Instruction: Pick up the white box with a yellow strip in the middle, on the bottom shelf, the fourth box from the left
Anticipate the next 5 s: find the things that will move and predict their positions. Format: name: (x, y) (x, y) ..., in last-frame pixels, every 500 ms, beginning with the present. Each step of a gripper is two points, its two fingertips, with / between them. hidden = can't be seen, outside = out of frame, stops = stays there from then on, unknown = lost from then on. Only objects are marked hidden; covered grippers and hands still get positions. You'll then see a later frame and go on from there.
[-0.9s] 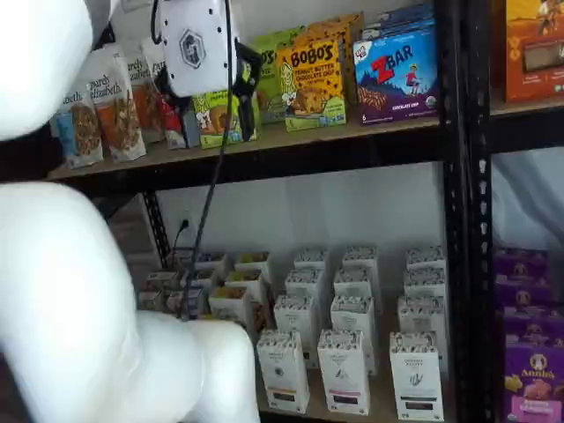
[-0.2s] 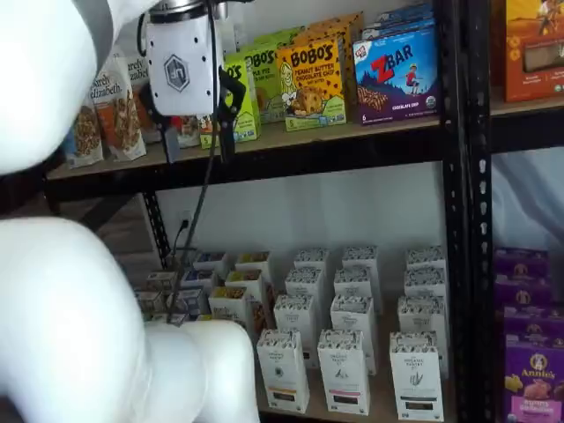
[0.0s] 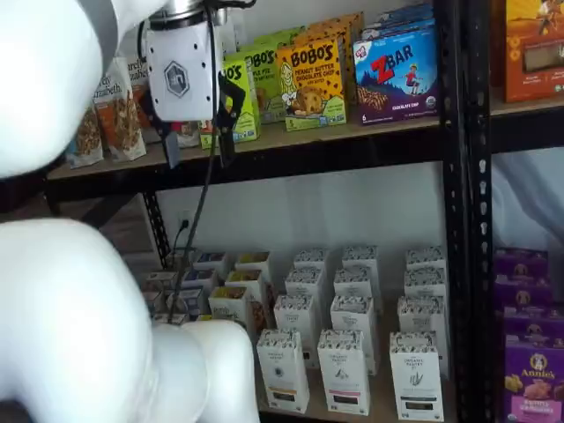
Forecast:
gripper: (175, 156)/(225, 156) (181, 176)/(229, 175) (189, 201)/(235, 201) (199, 223)/(242, 224) (206, 241)/(247, 241) (211, 254)/(251, 255) (217, 266)/(255, 268) (220, 281)/(257, 284) (224, 290)/(260, 293) (230, 297)/(265, 300) (236, 302)/(270, 305)

